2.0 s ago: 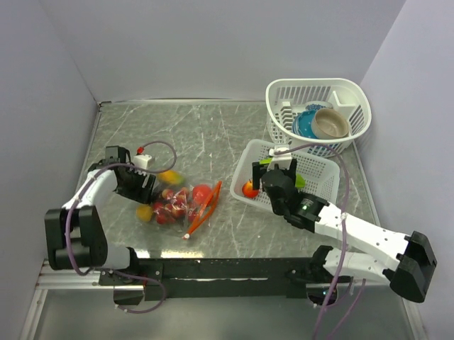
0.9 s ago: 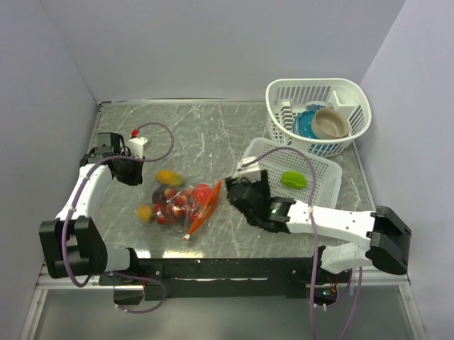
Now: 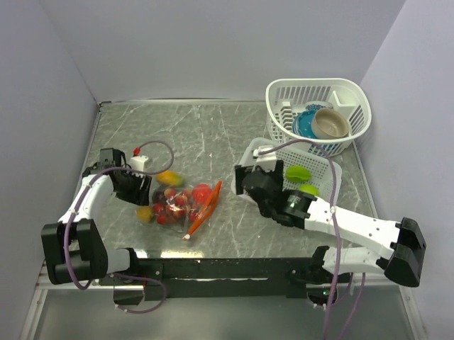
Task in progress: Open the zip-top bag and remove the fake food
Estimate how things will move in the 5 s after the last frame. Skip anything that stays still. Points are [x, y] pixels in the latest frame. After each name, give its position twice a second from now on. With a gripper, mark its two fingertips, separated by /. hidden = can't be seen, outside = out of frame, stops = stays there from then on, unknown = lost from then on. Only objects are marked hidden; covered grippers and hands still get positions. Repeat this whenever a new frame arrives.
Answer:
clear zip-top bag with orange zipper: [177, 203] [177, 204] [171, 204] [167, 201] stops
bunch of small red fruits: [174, 206] [174, 208] [168, 208] [165, 206] [165, 206] [165, 207] [164, 206] [162, 206] [172, 205] [187, 204] [202, 203]
large red tomato: [201, 193] [200, 193] [197, 198] [194, 198] [192, 197] [191, 195] [191, 195] [191, 197] [197, 195] [202, 195] [208, 195]
dark purple fruit: [160, 195] [160, 196] [156, 196] [154, 194] [153, 195] [152, 196] [152, 196] [151, 194] [154, 195] [157, 197] [161, 200]
small yellow lemon: [145, 213] [146, 216] [140, 211] [137, 205] [137, 208] [138, 211] [139, 211] stops
yellow-green mango: [170, 178] [167, 179] [162, 179] stops
robot's left gripper: [136, 199]/[148, 203] [138, 203]/[154, 208] [147, 204]/[147, 204] [142, 194]/[142, 194] [143, 199]/[143, 199] [144, 201]/[144, 201] [142, 199]/[142, 199] [141, 197]/[141, 197] stops
robot's right gripper: [241, 176]/[267, 173] [213, 204]/[236, 194] [202, 212]/[223, 200] [192, 215]/[213, 203] [184, 214]/[204, 202] [196, 215]/[208, 209] [193, 219]/[211, 208] [176, 221]/[193, 208] [174, 225]/[187, 214] [188, 226]/[195, 221] [210, 216]/[219, 212]

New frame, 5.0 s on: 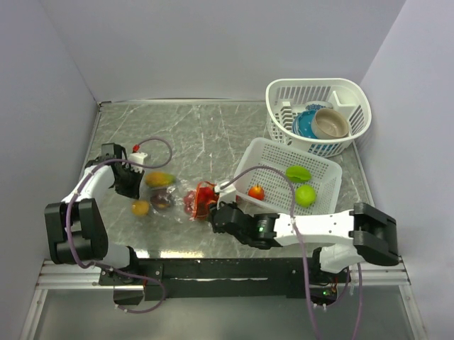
clear zip-top bag with orange zipper: [169, 199] [165, 204] [165, 206] [166, 206] [166, 206] [167, 206] [164, 201] [169, 202] [169, 202] [175, 207] [175, 208]
round green apple: [305, 195] [310, 194] [314, 195] hidden [313, 197] [313, 197] [313, 196] hidden [315, 187] [313, 190] [312, 191]
bunch of small red fruits: [201, 203] [220, 205] [234, 185] [266, 184] [277, 182] stops
large red tomato: [208, 195] hidden [267, 219] [274, 225] [275, 227] hidden hidden hidden hidden [297, 201] [296, 201]
dark purple fruit: [161, 200] [156, 200] [155, 200] [155, 200] [155, 200] [155, 200] [163, 192] [183, 197] stops
small yellow lemon: [140, 208] [135, 208] [134, 210] [135, 210] [136, 210] [137, 211] [146, 199] [167, 208] stops
yellow-green mango: [160, 179] [155, 179] [154, 180] [154, 181] [154, 181] [155, 181] [156, 171] [167, 189] stops
robot's left gripper: [138, 197]/[138, 197] [134, 195]/[134, 195] [135, 198]/[135, 198] [136, 198]/[136, 198] [136, 198]/[136, 198] [136, 198]/[136, 198] [136, 184]/[136, 184] [144, 189]/[144, 189] [143, 186]/[143, 186] [146, 194]/[146, 194] [141, 188]/[152, 194]
robot's right gripper: [210, 216]/[219, 212] [228, 203]/[238, 199] [250, 163]/[261, 161] [268, 161]/[294, 163] [257, 195]/[283, 195] [266, 225]/[290, 230] [255, 219]/[276, 223] [284, 183]/[305, 192] [276, 180]/[302, 185] [219, 210]/[242, 199] [200, 209]/[221, 196]

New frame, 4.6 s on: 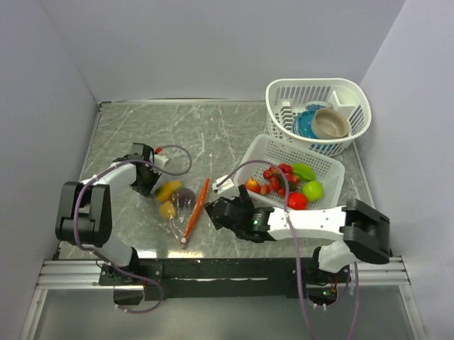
dark purple fruit: [184, 198] [185, 198] [185, 199] [188, 203] hidden hidden [193, 203] [216, 204] [240, 185] [262, 161] [265, 161]
yellow-green mango: [169, 191] [171, 190] [172, 189] [177, 188] [177, 188] [176, 189] [177, 190] stops
robot's left gripper: [147, 194]/[147, 194] [144, 188]/[151, 193] [149, 184]/[157, 188] [155, 187]/[162, 191] [157, 189]/[164, 192] [160, 195]/[163, 197] [159, 196]/[162, 198] [157, 196]/[160, 197] stops
robot's right gripper: [217, 212]/[239, 200] [198, 209]/[219, 196] [199, 215]/[219, 202] [195, 220]/[214, 207] [180, 217]/[199, 203] [180, 210]/[199, 197] [189, 214]/[204, 203] [209, 222]/[225, 211] [264, 168]/[285, 173] [249, 165]/[270, 167] [214, 213]/[214, 213]

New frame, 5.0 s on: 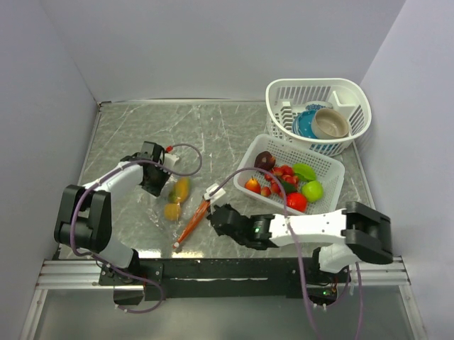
small yellow lemon: [172, 211] [173, 211] [176, 212] [178, 211] [178, 211] [178, 210] [171, 210] [167, 209] hidden hidden [260, 169]
robot's left gripper: [156, 193]/[159, 195] [161, 192]/[164, 194] [167, 194]/[169, 196] [165, 192]/[167, 194] [164, 191]/[165, 193] [164, 192]/[166, 193] [167, 196]/[168, 197] [167, 197]/[168, 198] [169, 200]/[169, 200] [168, 198]/[168, 198] [164, 191]/[164, 191]
robot's right gripper: [213, 216]/[213, 216] [197, 216]/[197, 216] [194, 217]/[194, 217] [203, 222]/[203, 222] [198, 217]/[198, 217] [189, 219]/[197, 213] [173, 219]/[190, 207] [162, 217]/[180, 205] [161, 219]/[175, 210] [188, 218]/[201, 211] [233, 184]/[249, 184]

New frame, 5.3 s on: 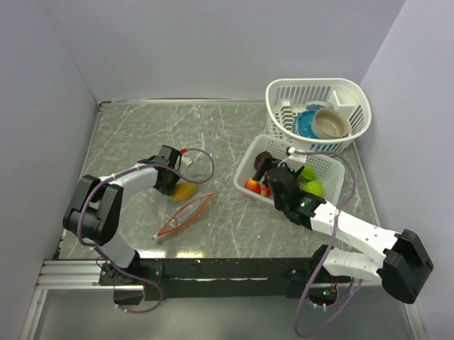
yellow-green mango: [183, 191] [184, 191] [183, 192] [183, 193] [185, 195] [187, 197] [186, 195] hidden hidden hidden [254, 164]
robot's left gripper: [164, 191]/[164, 191] [164, 191]/[164, 191] [159, 184]/[163, 186] [169, 183]/[174, 186] [173, 188]/[177, 190] [176, 191]/[179, 193] [175, 196]/[176, 196] [177, 199]/[178, 199] [173, 200]/[174, 200] [174, 197]/[174, 197] [163, 173]/[177, 180]
robot's right gripper: [259, 165]/[280, 171] [235, 174]/[260, 173] [204, 209]/[204, 209] [191, 209]/[191, 209] [199, 217]/[199, 217] [194, 221]/[194, 221] [187, 209]/[190, 208] [178, 202]/[200, 196] [178, 203]/[198, 198] [200, 208]/[216, 202] [259, 165]/[276, 168]

